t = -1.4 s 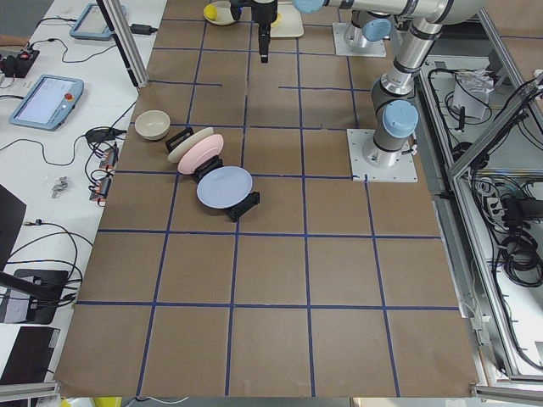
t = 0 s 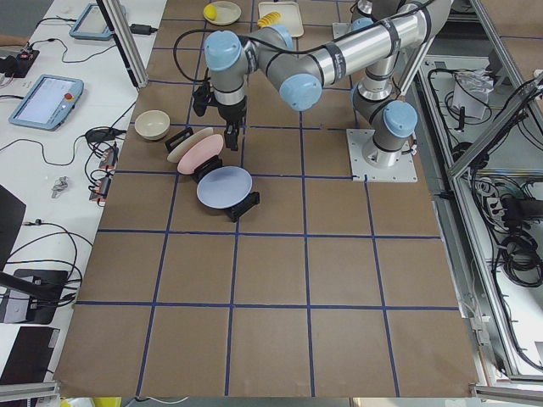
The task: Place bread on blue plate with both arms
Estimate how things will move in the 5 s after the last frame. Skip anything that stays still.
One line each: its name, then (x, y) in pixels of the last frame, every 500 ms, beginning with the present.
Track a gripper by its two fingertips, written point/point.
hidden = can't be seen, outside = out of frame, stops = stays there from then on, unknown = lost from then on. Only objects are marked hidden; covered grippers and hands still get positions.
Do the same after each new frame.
blue plate: (224, 187) (224, 187) (224, 187) (224, 187) (224, 187) (223, 185) (228, 173) (235, 158) (242, 144) (250, 111) (256, 81)
yellow ridged bread: (269, 19) (269, 19) (268, 20) (268, 20) (268, 20) (269, 14) (270, 10) (271, 6) stops
left gripper: (234, 151)/(229, 147) (227, 171)/(223, 167) (221, 191)/(216, 187) (214, 209)/(210, 204) (213, 206)/(211, 204) (210, 204)/(208, 202) (214, 192)/(213, 190) (220, 177)/(218, 175) (226, 162)/(224, 160) (236, 126)/(234, 124) (244, 94)/(243, 91)
right gripper: outside outside outside (277, 20)/(268, 14) (276, 21)/(270, 17) (274, 14)/(270, 11) (275, 10)/(271, 7) (275, 6)/(272, 4) (276, 3)/(273, 0) (278, 3)/(276, 0) (279, 6)/(277, 2)

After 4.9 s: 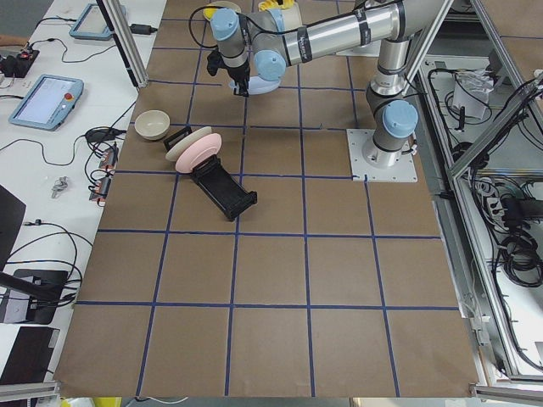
yellow ridged bread: (276, 3) (270, 11) (263, 19) (257, 29) (247, 57) (241, 77) (242, 79) stops
left gripper: (244, 94)/(243, 92) (244, 93)/(242, 90) (244, 92)/(241, 89) (244, 91)/(241, 88) (246, 95)/(244, 91) (249, 93)/(248, 89) (254, 82)/(253, 78) (255, 74)/(254, 70) stops
right gripper: (280, 4)/(278, 1) (274, 12)/(272, 8) (267, 19)/(266, 16) (260, 29)/(259, 25) (250, 58)/(248, 53) (243, 73)/(240, 68) (241, 65)/(239, 61) (241, 56)/(240, 52) (246, 45)/(245, 41) stops

